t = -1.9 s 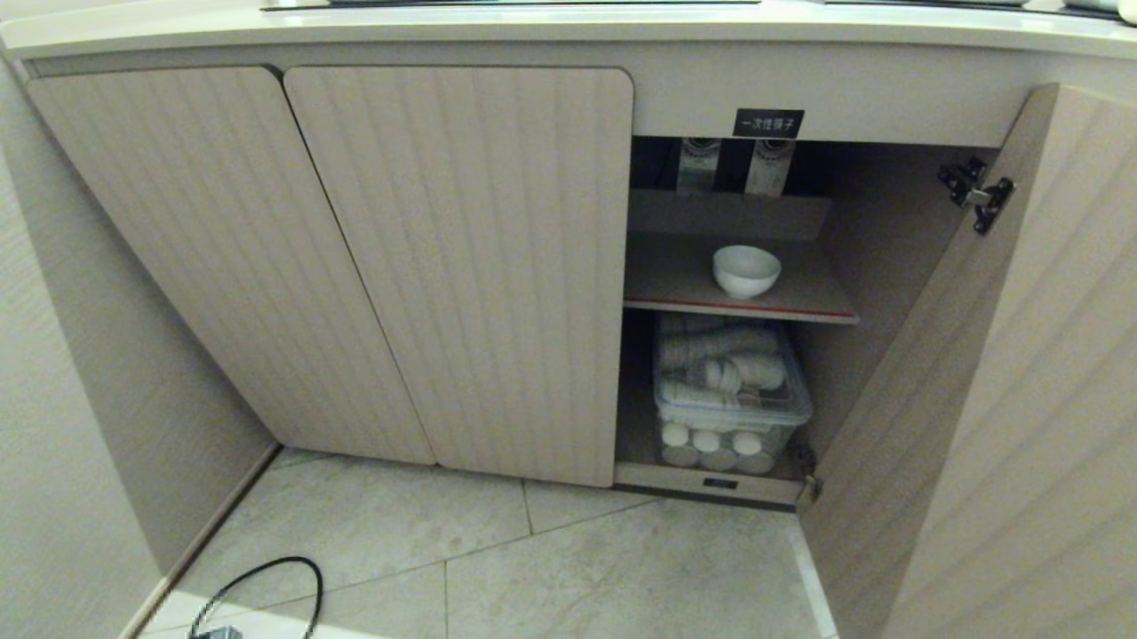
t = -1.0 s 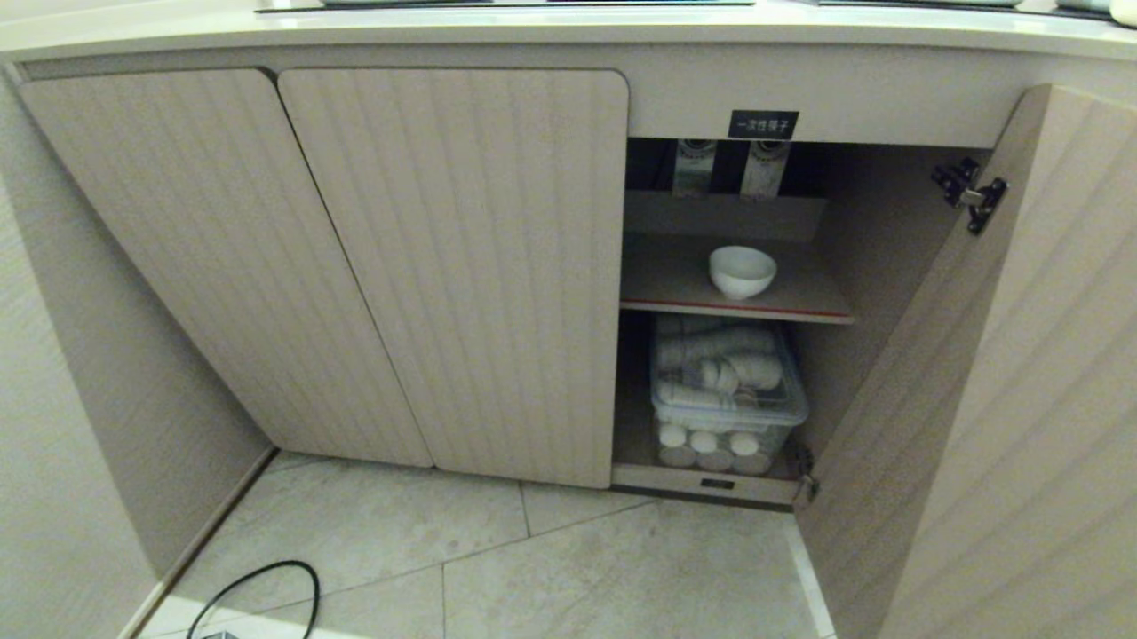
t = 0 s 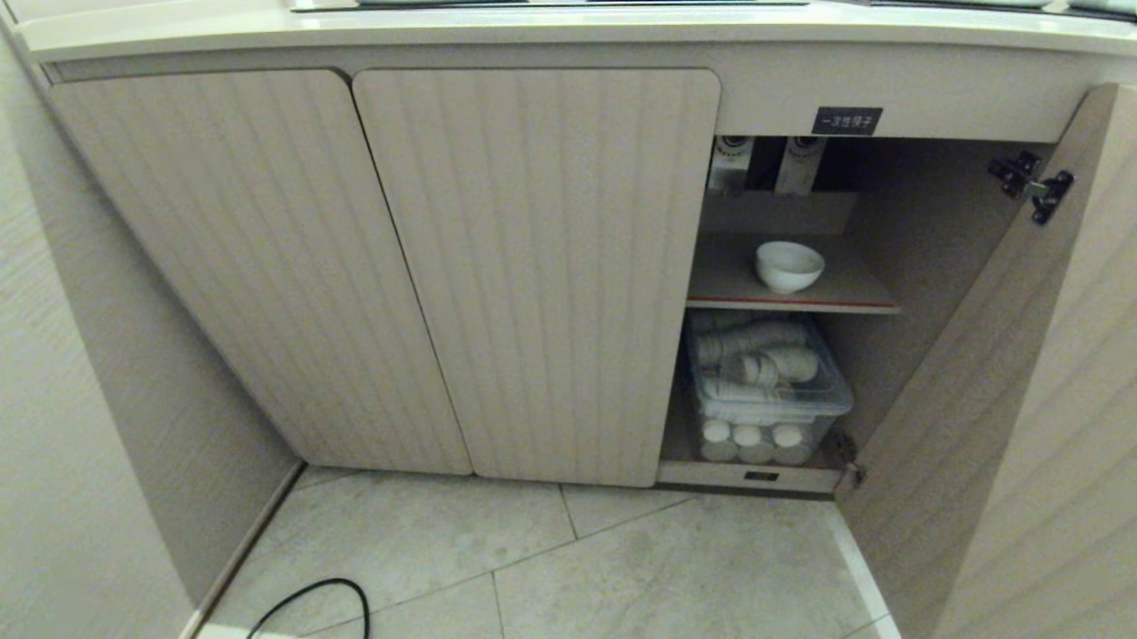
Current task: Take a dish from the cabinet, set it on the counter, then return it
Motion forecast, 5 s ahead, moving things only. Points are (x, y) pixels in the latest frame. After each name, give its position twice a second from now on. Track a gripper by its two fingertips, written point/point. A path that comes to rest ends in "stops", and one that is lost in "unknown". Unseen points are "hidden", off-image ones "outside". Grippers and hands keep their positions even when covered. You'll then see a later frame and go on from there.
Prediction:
white bowl: (789, 266) (790, 267) (792, 268) (792, 271) (804, 289) (823, 321) (824, 323) (824, 323) (814, 321) (749, 311) (739, 311)

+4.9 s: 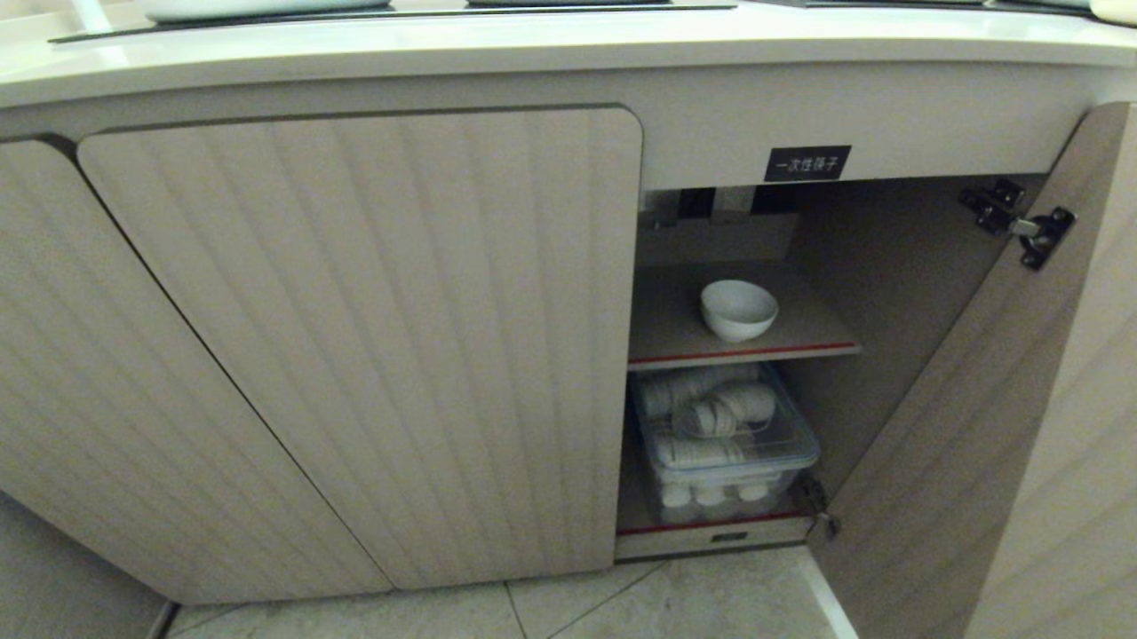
robot's right gripper: outside outside outside outside (1008, 586)/(1011, 584) (912, 509)/(914, 507) (872, 459)/(875, 458) (868, 415)/(871, 414) (856, 362)/(859, 362) (842, 328)/(845, 327) (830, 310)/(833, 309)

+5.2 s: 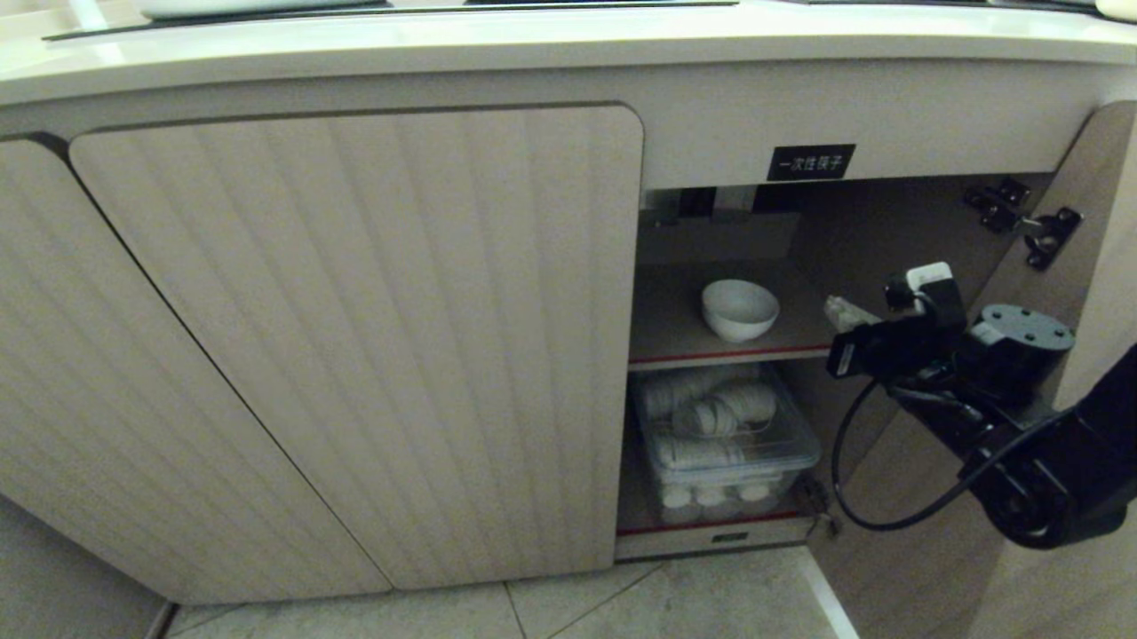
robot's right gripper: (831, 307)/(833, 306) (828, 301)/(831, 300) (819, 299)/(851, 293) (802, 292)/(864, 285) (796, 274)/(868, 268) (784, 279)/(857, 276) (778, 278)/(851, 275) (771, 278)/(842, 275) (766, 277)/(835, 274) (761, 274)/(828, 273) (755, 278)/(821, 277)

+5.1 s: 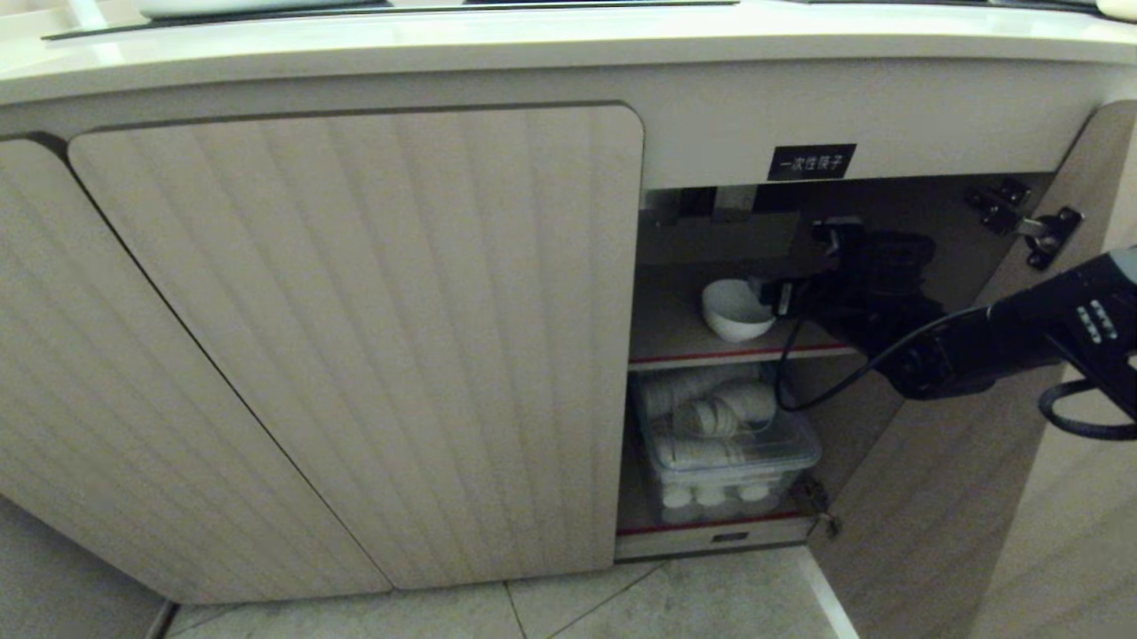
robot's right gripper: (750, 280)/(814, 278) (743, 273)/(806, 270) (742, 277)/(804, 274) (740, 285)/(802, 282) (741, 290)/(802, 286) (741, 294)/(802, 291) (739, 297)/(800, 293) (738, 294)/(798, 290) (737, 301)/(797, 297) (737, 305)/(798, 301) (738, 314)/(798, 310)

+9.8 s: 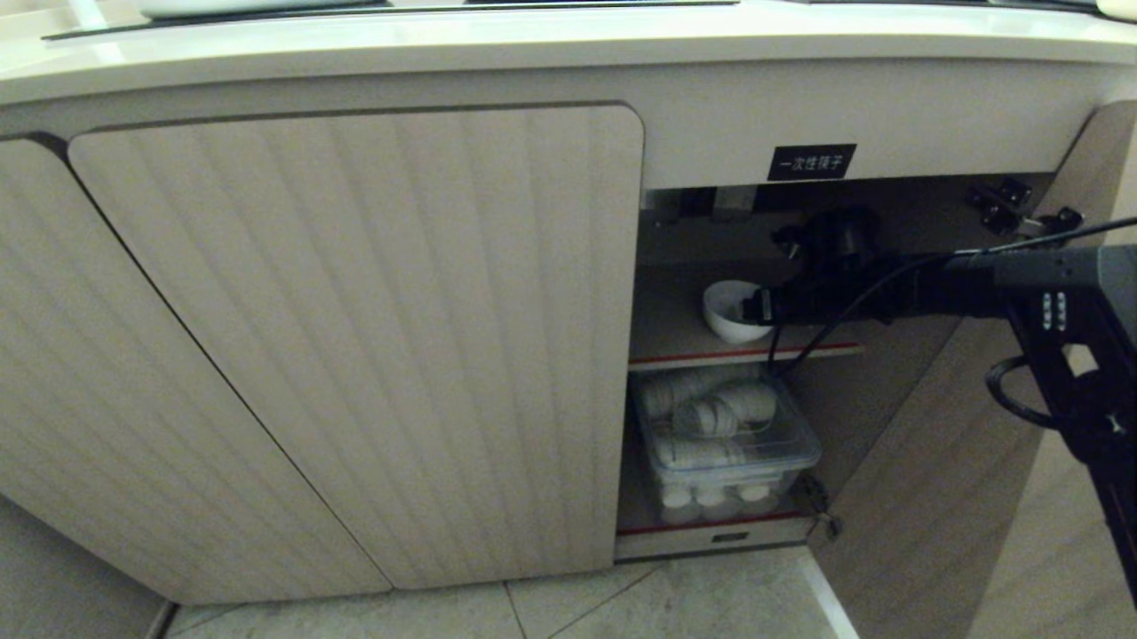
robot's right gripper: (730, 313)/(787, 309) (735, 314)/(793, 311) (739, 323)/(798, 320) (740, 325)/(799, 322) (740, 322)/(799, 319) (740, 323)/(799, 319) (740, 326)/(796, 323) (764, 327)/(772, 326) (765, 327)/(770, 326) (768, 330)/(773, 330) (775, 336)/(780, 335)

